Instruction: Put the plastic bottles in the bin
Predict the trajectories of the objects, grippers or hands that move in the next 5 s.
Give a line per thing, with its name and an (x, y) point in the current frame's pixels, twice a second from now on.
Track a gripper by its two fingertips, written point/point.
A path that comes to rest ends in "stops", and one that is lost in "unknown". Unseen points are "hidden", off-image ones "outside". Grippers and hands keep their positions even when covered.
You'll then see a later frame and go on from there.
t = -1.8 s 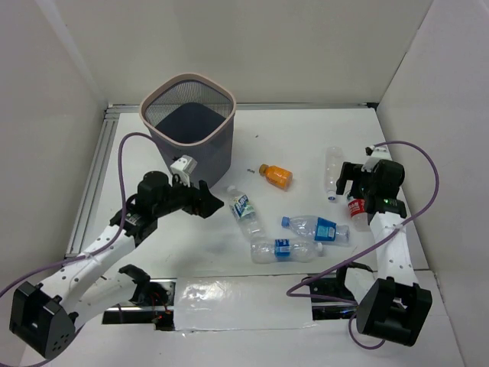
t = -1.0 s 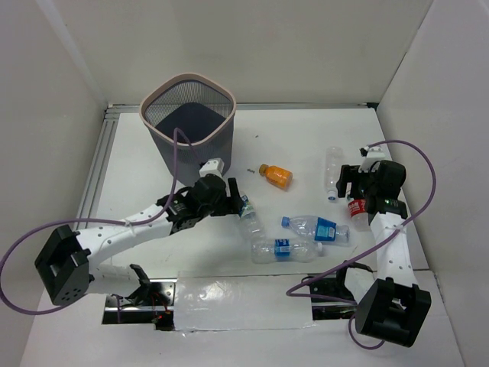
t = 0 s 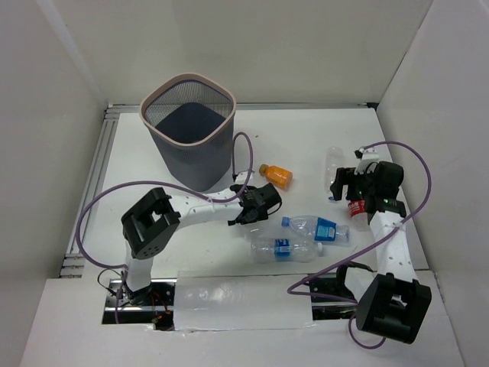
clear bottle with green and blue label: (246, 214) (270, 193) (248, 94) (199, 116) hidden (193, 149) stops
small orange bottle: (277, 176) hidden (277, 176) (277, 176) (277, 175) (278, 171) (251, 131) (216, 79) (211, 141) stops
blue-label bottle with white cap: (286, 250) (286, 250) (286, 250) (286, 250) (286, 250) (286, 250) (286, 250) (286, 250) (286, 250) (288, 249) (285, 213)
robot's left gripper: (235, 219)/(257, 215) (251, 212)/(268, 213) (249, 105)/(269, 105) (172, 95)/(199, 87) (210, 126)/(238, 137) (241, 203)/(259, 223) (260, 225)/(272, 249) (257, 229)/(269, 252) (257, 232)/(268, 256) (259, 238)/(268, 259) (268, 206)/(281, 228)
robot's right gripper: (331, 187)/(353, 184) (323, 193)/(339, 186) (323, 191)/(331, 187) (299, 183)/(313, 171) (272, 172)/(287, 159) (275, 178)/(281, 171) (280, 87)/(292, 76) (209, 89)/(216, 75) (198, 100)/(210, 81) (308, 93)/(327, 83) (318, 156)/(332, 144)

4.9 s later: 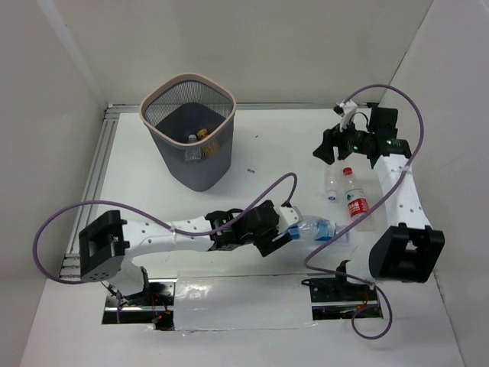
blue-label bottle with white cap: (298, 232) (247, 156) (198, 83) (192, 126) stops
blue-label bottle with blue cap: (316, 229) (316, 229) (316, 229) (316, 229) (318, 227) (307, 191) (273, 110) (217, 91) (184, 140) stops
robot's left gripper: (265, 222)/(277, 243) (217, 125)/(242, 137) (166, 107)/(192, 111) (198, 108)/(228, 120) (225, 199)/(246, 217) (225, 222)/(246, 238) (225, 232)/(245, 248) (228, 235)/(248, 250) (243, 229)/(264, 243) (272, 204)/(292, 213) (293, 184)/(314, 191)
robot's right gripper: (314, 153)/(327, 142) (330, 163)/(349, 151) (324, 184)/(340, 166) (304, 228)/(311, 206) (313, 238)/(322, 216) (315, 224)/(317, 219) (278, 109)/(282, 102) (181, 82)/(188, 72) (223, 74)/(243, 58) (338, 137)/(357, 136) (341, 187)/(365, 186)

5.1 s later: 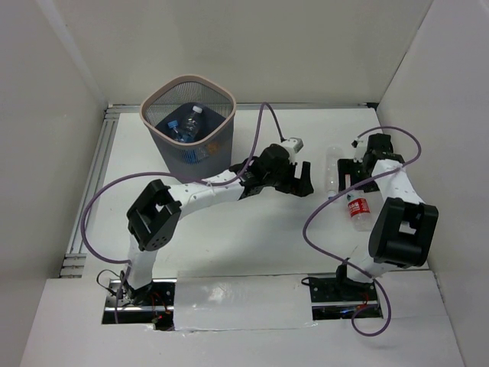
red-label bottle with red cap: (357, 200) (352, 200) (346, 138) (258, 74) (200, 103) (191, 130) (189, 140) stops
clear unlabelled bottle: (333, 174) (330, 173) (331, 173) (332, 174) (332, 174) (332, 174) (331, 174) (331, 174) (314, 166) (309, 160) (308, 156)
robot's left gripper: (292, 185)/(312, 191) (280, 194)/(300, 201) (266, 205)/(285, 215) (263, 229)/(280, 244) (263, 225)/(280, 241) (288, 203)/(308, 217) (303, 185)/(325, 192) (264, 207)/(286, 212) (241, 216)/(262, 226) (212, 224)/(234, 232) (209, 229)/(231, 237)
robot's right gripper: (340, 191)/(364, 191) (342, 200)/(358, 199) (345, 150)/(360, 145) (242, 75)/(255, 62) (186, 82)/(204, 65) (270, 49)/(284, 43) (366, 107)/(386, 108) (332, 150)/(352, 153) (314, 164)/(334, 166) (301, 174)/(320, 172) (302, 174)/(315, 171)

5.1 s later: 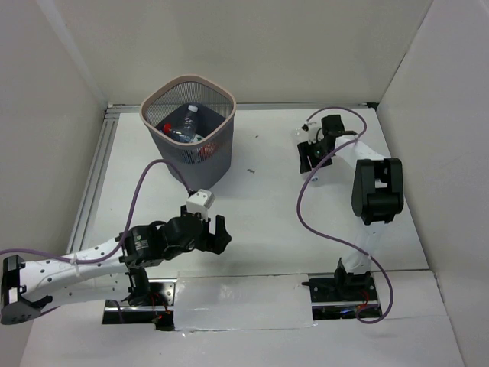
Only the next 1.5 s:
clear unlabelled bottle: (307, 155) (246, 39) (187, 89) (191, 127)
robot's left gripper: (208, 229)/(231, 237) (207, 238)/(229, 245) stops
robot's right gripper: (301, 171)/(313, 167) (244, 79)/(255, 62) (182, 115)/(191, 101) (201, 89)/(222, 71)

